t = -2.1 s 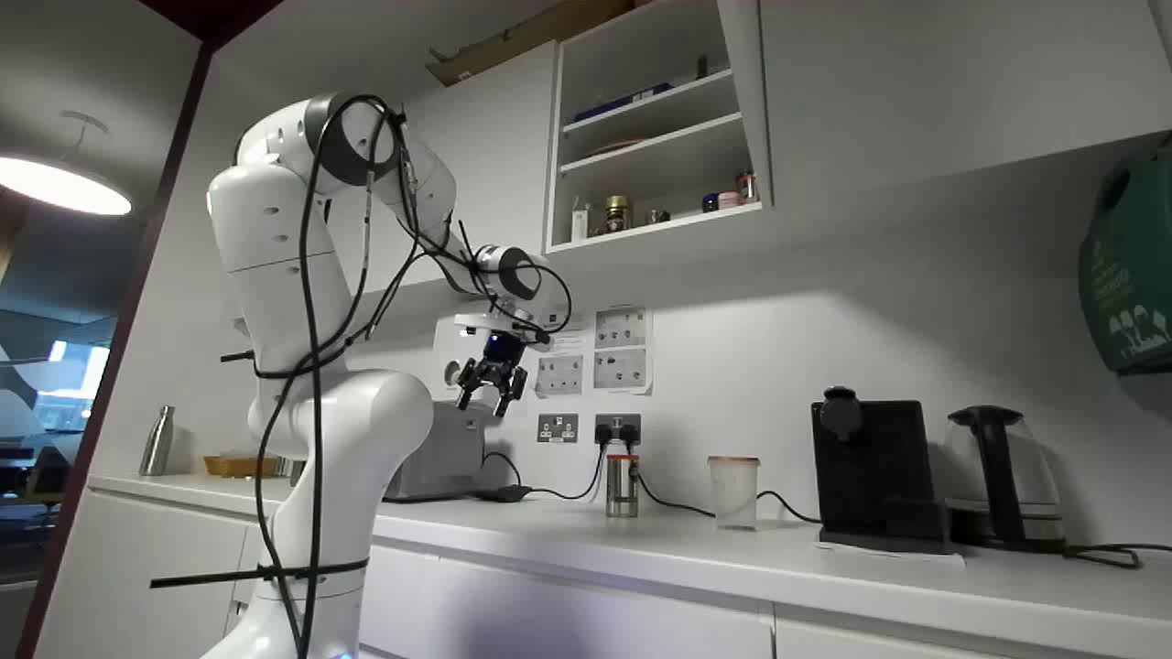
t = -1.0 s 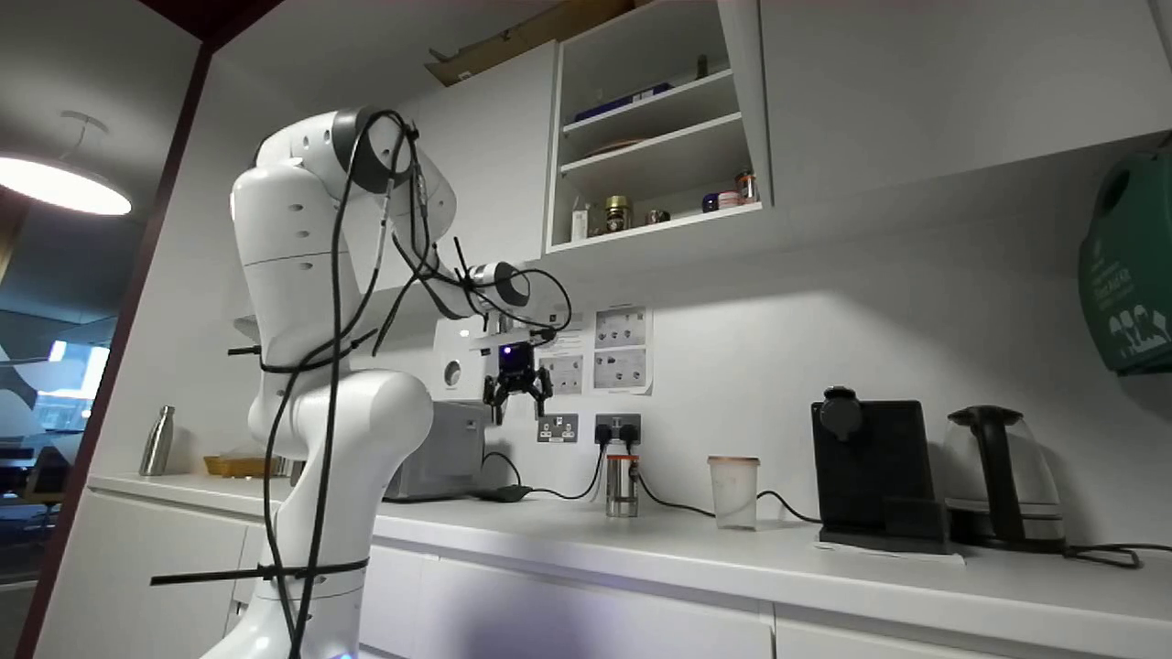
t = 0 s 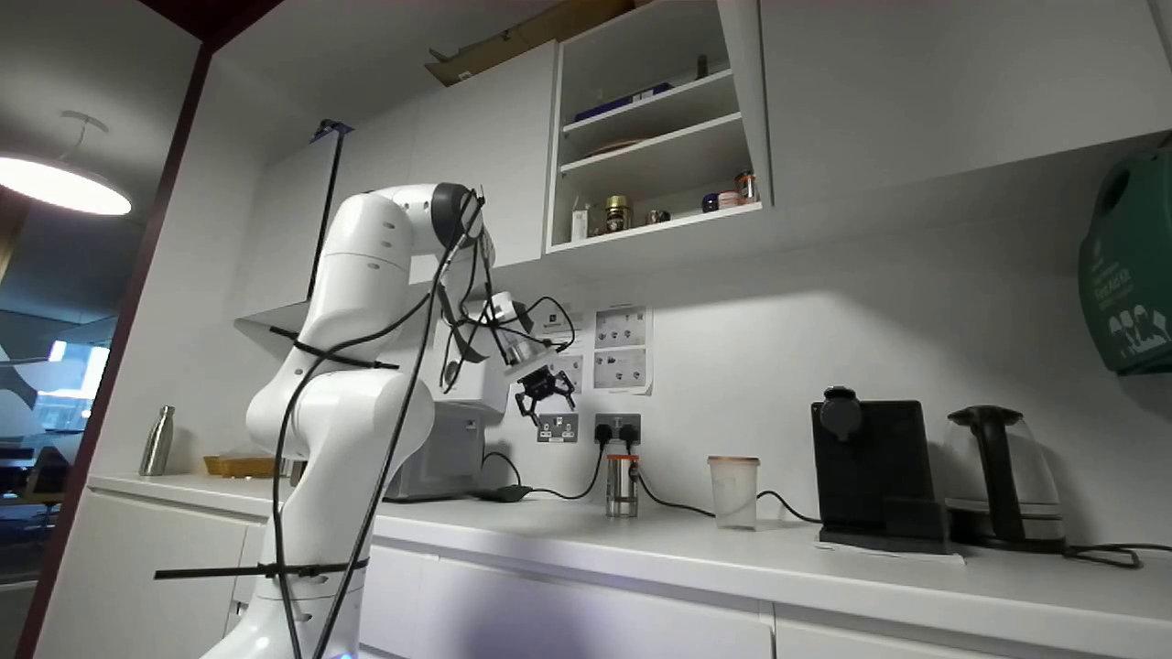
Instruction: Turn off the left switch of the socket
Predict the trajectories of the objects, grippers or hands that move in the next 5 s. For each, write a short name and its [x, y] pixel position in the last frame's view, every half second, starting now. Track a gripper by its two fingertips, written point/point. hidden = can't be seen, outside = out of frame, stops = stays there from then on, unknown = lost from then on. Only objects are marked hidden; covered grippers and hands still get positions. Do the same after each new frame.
gripper: [573, 410]/[543, 426] [575, 410]/[546, 426] [600, 404]/[576, 427] [619, 402]/[607, 430] [619, 397]/[618, 427] [619, 417]/[616, 449] [614, 399]/[611, 430] [617, 397]/[611, 427] [617, 398]/[611, 428] [615, 400]/[610, 430] [615, 428]/[610, 458]

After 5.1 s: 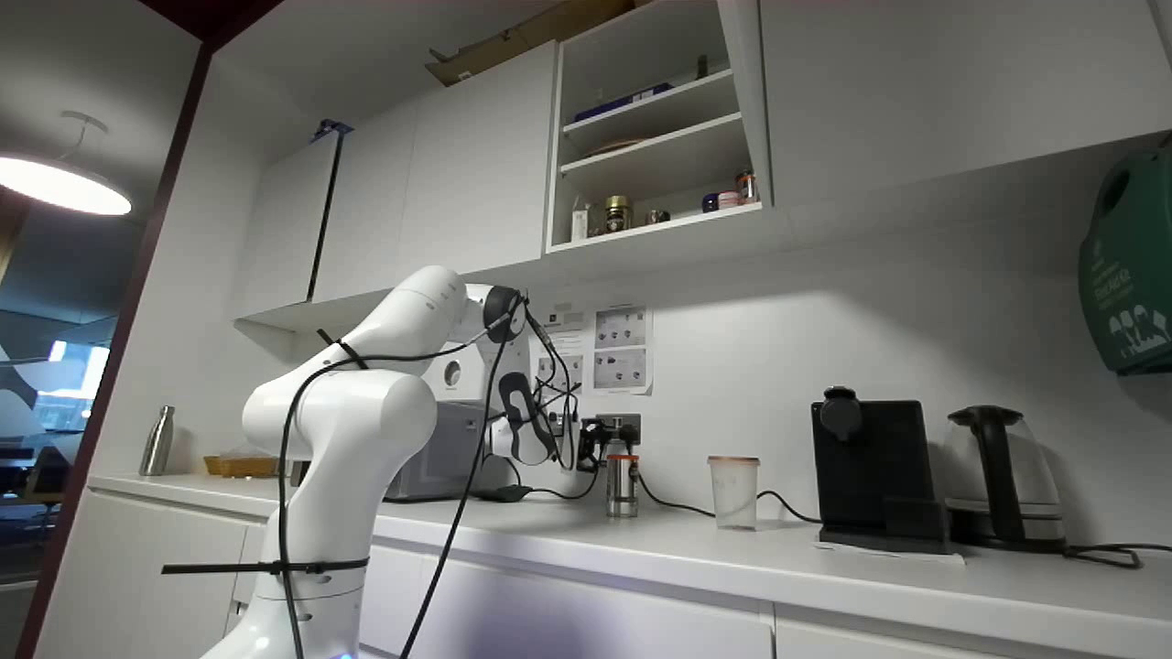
gripper: [615, 431]/[611, 461] [609, 426]/[614, 456] [604, 411]/[617, 438] [599, 408]/[614, 434] [596, 405]/[613, 430] [595, 404]/[613, 428] [596, 398]/[614, 422] stops

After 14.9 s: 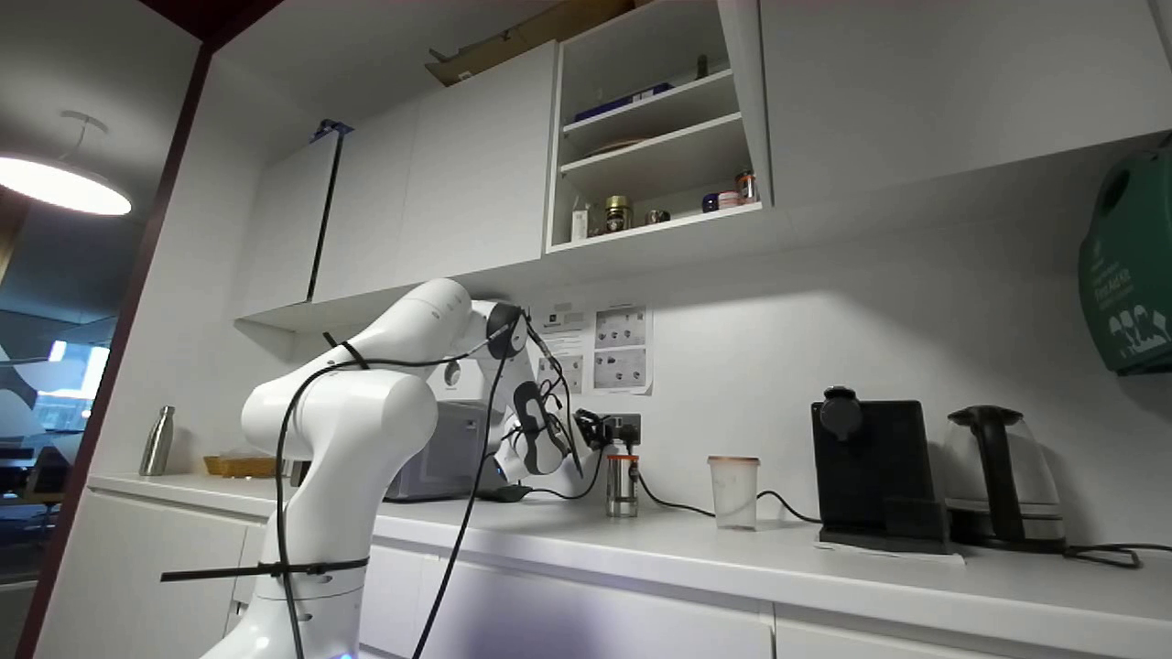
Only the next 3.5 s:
gripper: [610, 419]/[610, 419] [613, 418]/[613, 418] [613, 417]/[613, 417] [613, 418]/[613, 418] [606, 420]/[606, 420] [607, 400]/[607, 400] [613, 422]/[609, 431] [613, 425]/[601, 446]

